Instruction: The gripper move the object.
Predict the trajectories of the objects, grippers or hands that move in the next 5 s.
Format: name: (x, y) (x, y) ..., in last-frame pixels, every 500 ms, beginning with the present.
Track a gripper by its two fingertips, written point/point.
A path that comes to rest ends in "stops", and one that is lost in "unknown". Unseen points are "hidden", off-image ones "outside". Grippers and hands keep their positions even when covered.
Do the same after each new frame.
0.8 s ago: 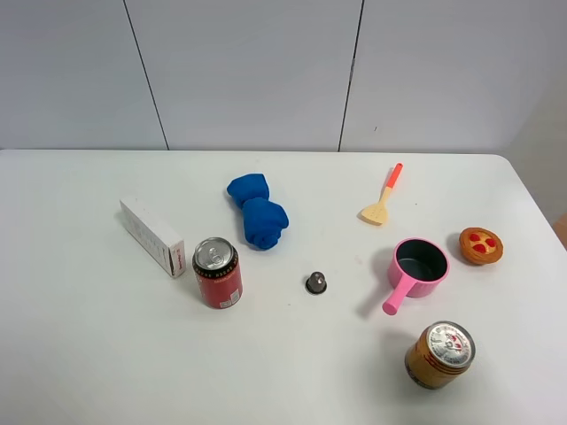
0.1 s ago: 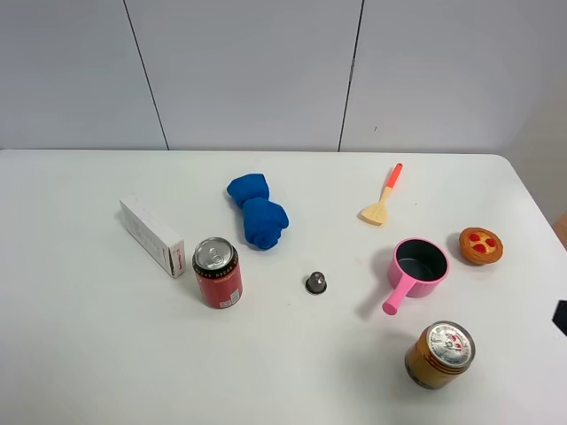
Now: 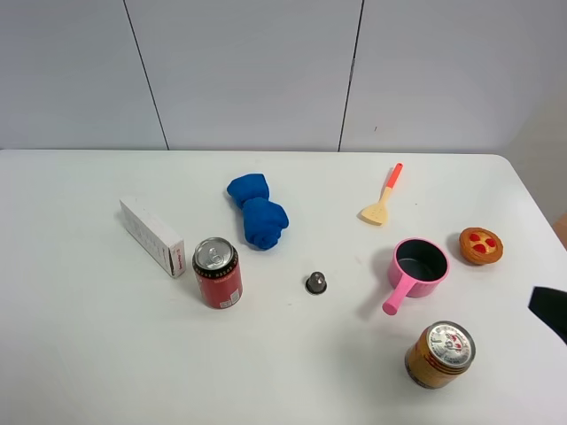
red soda can: (217, 273) (217, 273) (217, 273) (217, 273) (217, 273) (217, 273) (217, 274) (218, 278) (227, 273) (263, 237) (299, 201)
black robot gripper: (530, 304)/(533, 291) (444, 207)/(444, 196) (318, 211)/(344, 186) (219, 221)/(266, 185) (200, 257)/(245, 219) (202, 276)/(243, 239) (204, 288)/(241, 254) (207, 288)/(236, 262) (217, 280)/(241, 259) (252, 242)/(277, 223) (287, 205)/(313, 187)

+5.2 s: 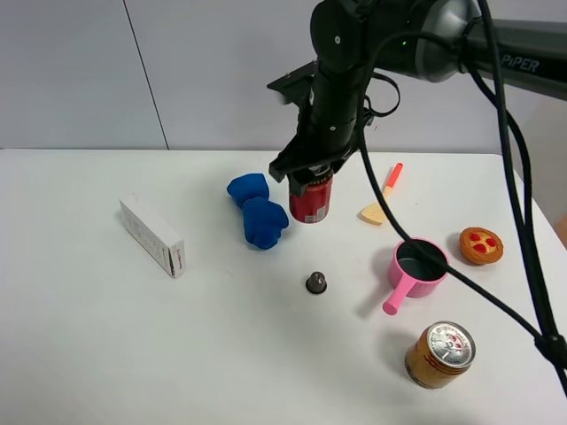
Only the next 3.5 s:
black robot gripper: (299, 193)/(324, 175) (295, 198)/(319, 180) (292, 198)/(319, 179) (288, 192)/(327, 171) (295, 161)/(335, 136) (341, 71)/(367, 42) outside outside

